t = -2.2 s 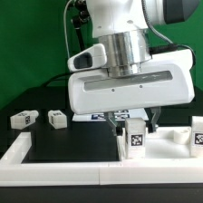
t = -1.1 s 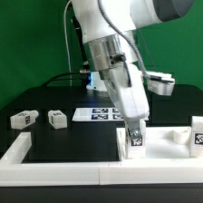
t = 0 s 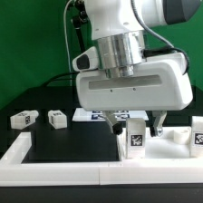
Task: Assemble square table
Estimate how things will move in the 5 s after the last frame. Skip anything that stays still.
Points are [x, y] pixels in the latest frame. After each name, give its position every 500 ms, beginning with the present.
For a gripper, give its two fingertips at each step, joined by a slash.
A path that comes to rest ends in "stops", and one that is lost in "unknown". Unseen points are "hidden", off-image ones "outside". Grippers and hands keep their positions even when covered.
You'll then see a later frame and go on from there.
white tagged table leg: [136, 140] [136, 140] [133, 139] [131, 138] [129, 135] [132, 135] [133, 139] stops
white tagged table leg: [200, 138] [200, 138] [199, 138] [197, 138] [195, 137] [197, 136] stops
gripper: [120, 134]/[153, 136] [117, 136]/[153, 133] [125, 135]/[142, 135] [121, 133]/[136, 135] [120, 132]/[135, 135] [131, 104]/[160, 105] [131, 103]/[165, 105] [132, 105]/[163, 108] [140, 112]/[162, 117] [144, 110]/[160, 117] [151, 115]/[164, 124]

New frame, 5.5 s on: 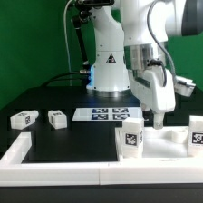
white square tabletop: [160, 149] [160, 149] [159, 147] [158, 145] [156, 143] [147, 139] [145, 138] [145, 136] [135, 131] [131, 132] [116, 133]
white tagged table leg: [133, 139] [133, 139] [133, 137] [134, 134] [134, 134] [138, 131] [152, 131] [174, 124] [169, 114] [165, 109] [144, 107]
white tagged table leg: [198, 137] [198, 137] [197, 135] [196, 132] [194, 129] [186, 120] [181, 117] [171, 108] [143, 104] hidden [88, 106]
gripper: [147, 121]/[156, 128] [148, 130]/[156, 138] [151, 133]/[153, 135] [150, 134]/[150, 134] [145, 134]/[146, 134] [125, 130]/[127, 131] [110, 131]/[113, 132] [110, 133]/[113, 133] [100, 137]/[102, 137] [107, 143]/[108, 142] [109, 148]/[109, 147]

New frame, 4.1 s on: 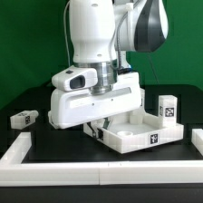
white square tabletop: [134, 130] [130, 133] [112, 133] [138, 140] [153, 142] [157, 146] [160, 150] stops
white tagged table leg: [168, 112] [164, 108] [139, 107] hidden hidden hidden hidden hidden [181, 118] stops
white tagged table leg: [137, 103] hidden [88, 106] [109, 114] [118, 117] [123, 118] [127, 119] stops
gripper: [99, 137]/[101, 137] [114, 146]/[115, 145] [110, 148]/[110, 146] [148, 155]/[147, 154] [152, 156]/[152, 154] [173, 160]/[172, 159] [172, 160]/[168, 152] [174, 164]/[166, 148] [167, 151]/[161, 137] [155, 115]/[159, 106] [116, 95]/[134, 88]

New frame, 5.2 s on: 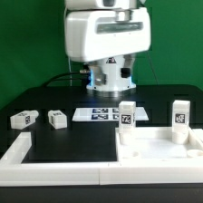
gripper: [95, 83]/[117, 77] [89, 87]/[112, 81] [74, 109]/[97, 100] [71, 109]/[93, 98] [65, 109]/[86, 98] [46, 114]/[69, 106] [47, 115]/[70, 108] [48, 121]/[72, 117] [47, 122]/[71, 117] [55, 121]/[65, 119] [55, 121]/[65, 118]

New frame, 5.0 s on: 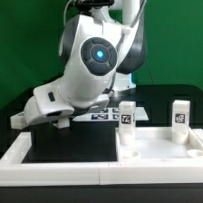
white tagged table leg: [59, 119] [66, 91] [65, 93] [82, 85] [100, 80] [129, 85] [146, 92] [191, 106] [194, 103] [191, 118] [199, 130]
gripper: [55, 121]/[65, 118] [60, 90]/[72, 88] [61, 92]/[73, 90] [91, 69]/[106, 68] [91, 71]/[106, 71] [139, 74]/[156, 74] [133, 76]/[149, 77] [185, 92]/[201, 91] [188, 89]/outside [180, 107]/[197, 105] [193, 118]/outside

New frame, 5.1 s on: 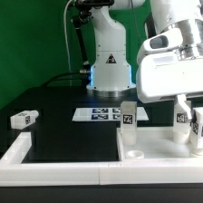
white tagged table leg: [201, 132] [200, 134] [200, 134] [201, 134] [201, 134] [199, 134] [198, 134] [198, 134] [197, 134] [199, 134] [200, 135]
gripper: [195, 120]/outside [193, 123]/outside [184, 125]/outside [183, 125]/outside [177, 121]/outside [172, 123]/outside [181, 131]/outside [191, 129]/outside [192, 129]/outside [195, 129]/[201, 132] [192, 126]/outside

